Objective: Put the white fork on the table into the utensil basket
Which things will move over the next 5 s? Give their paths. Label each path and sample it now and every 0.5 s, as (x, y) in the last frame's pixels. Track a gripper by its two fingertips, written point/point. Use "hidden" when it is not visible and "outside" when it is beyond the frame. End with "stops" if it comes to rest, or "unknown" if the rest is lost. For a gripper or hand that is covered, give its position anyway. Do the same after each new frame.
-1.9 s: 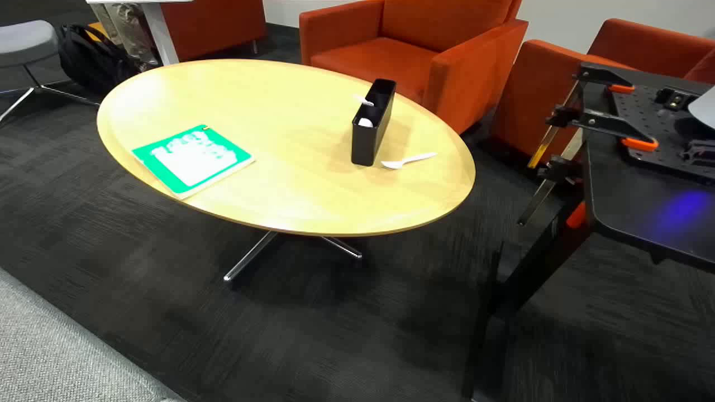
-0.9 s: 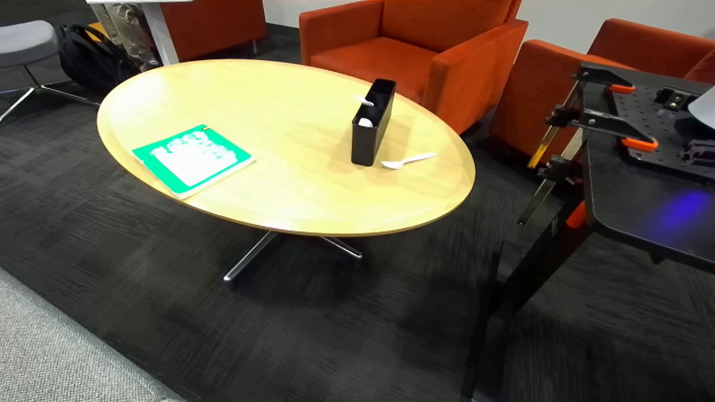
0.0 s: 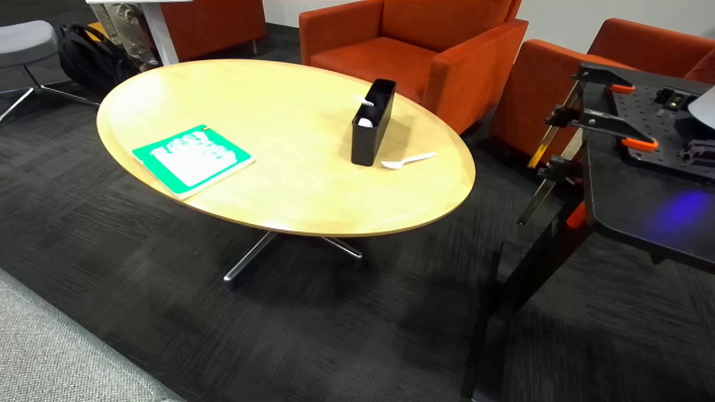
white plastic fork: (408, 161) (408, 161) (408, 161) (408, 161) (408, 161) (408, 161) (408, 161) (408, 161) (408, 161) (408, 161) (415, 147)
gripper: outside outside (469, 53)/(474, 71) (447, 95)/(452, 115) (429, 115)/(431, 137) (420, 129)/(423, 152) (416, 137)/(419, 160) (415, 142)/(418, 164) (414, 148)/(416, 167) (413, 158)/(414, 164) (413, 158)/(413, 161)

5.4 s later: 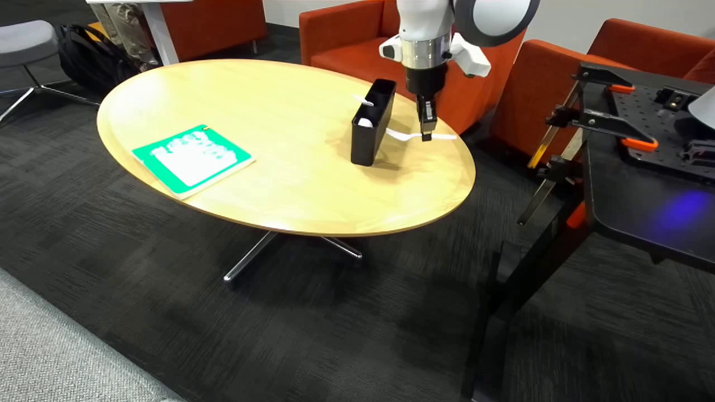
white plastic fork: (421, 136) (423, 97) (413, 51) (404, 18) (393, 20) (382, 22) (382, 26) (388, 30) (387, 36) (385, 45) (382, 55)
gripper: (425, 136)/(426, 139) (429, 100)/(429, 103) (414, 50)/(412, 52) (411, 26)/(409, 27) (408, 43)/(404, 45) (384, 33)/(381, 35) (384, 25)/(380, 27) (393, 33)/(389, 35) (388, 37)/(384, 39) (382, 49)/(378, 51) (383, 57)/(379, 59)

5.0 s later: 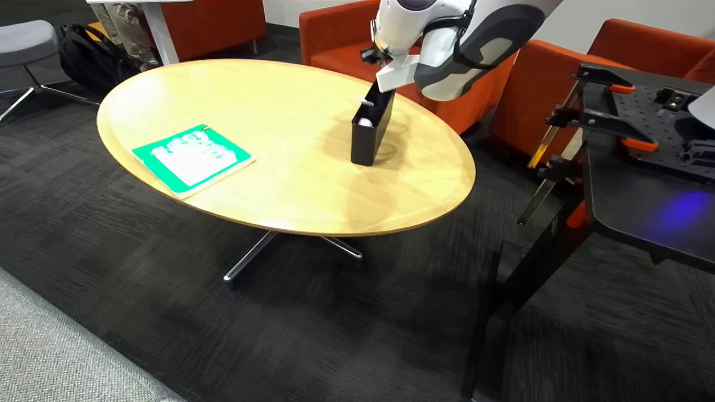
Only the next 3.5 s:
white plastic fork: (382, 55) (381, 66) (384, 88) stops
gripper: (383, 57)/(379, 59) (382, 68)/(378, 70) (390, 65)/(370, 71) (395, 40)/(362, 49) (391, 16)/(360, 32) outside/(371, 14) outside/(398, 10) outside/(405, 7)

